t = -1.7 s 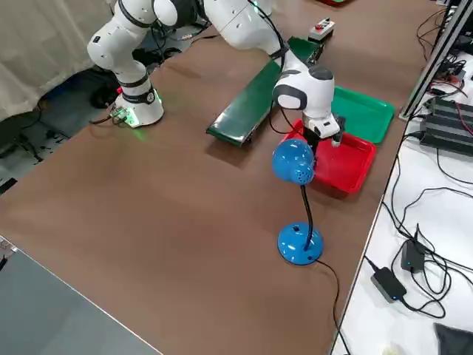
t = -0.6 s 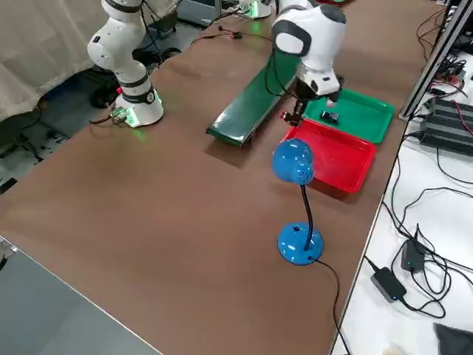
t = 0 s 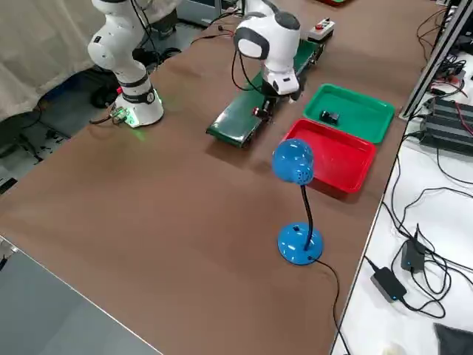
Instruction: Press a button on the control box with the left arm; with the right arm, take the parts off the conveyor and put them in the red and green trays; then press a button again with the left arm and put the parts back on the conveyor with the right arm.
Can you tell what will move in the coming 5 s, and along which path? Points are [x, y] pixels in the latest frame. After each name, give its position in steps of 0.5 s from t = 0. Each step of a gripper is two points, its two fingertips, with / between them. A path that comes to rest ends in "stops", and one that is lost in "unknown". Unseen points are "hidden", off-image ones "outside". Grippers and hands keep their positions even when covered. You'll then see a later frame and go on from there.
red-capped push-button part: [262, 113] [256, 114] [250, 115] [245, 115] stops
green-capped push-button part: [330, 117] [330, 117] [330, 117] [330, 117] [330, 117] [330, 117] [330, 117] [330, 117] [330, 117] [329, 114] [323, 100]
robot's right gripper: [266, 120]/[269, 115] [254, 117]/[256, 111] [250, 119]/[252, 113] [258, 118]/[263, 104] [309, 94]/[315, 80] [334, 113]/[344, 98] [335, 115]/[345, 101] [332, 119]/[342, 105] [331, 121]/[339, 109] [333, 120]/[338, 113] [327, 116]/[332, 110]

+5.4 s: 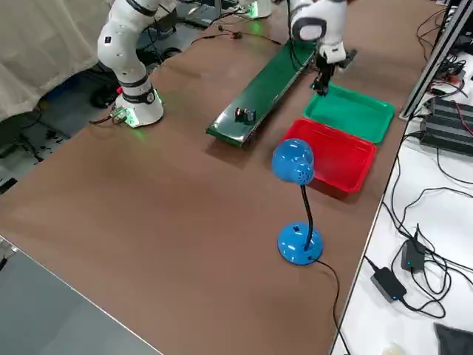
green-capped push-button part: [319, 88] [307, 72] [294, 56] [291, 54] [290, 55] [289, 57] [289, 60] stops
robot's right gripper: [321, 95]/[325, 89] [304, 62]/[308, 57] [293, 62]/[297, 58] [293, 58]/[297, 54] [290, 60]/[295, 56] [292, 63]/[296, 59] [291, 65]/[298, 58] [306, 62]/[315, 52] [326, 49]/[338, 38] [308, 51]/[323, 38] [291, 54]/[308, 38]

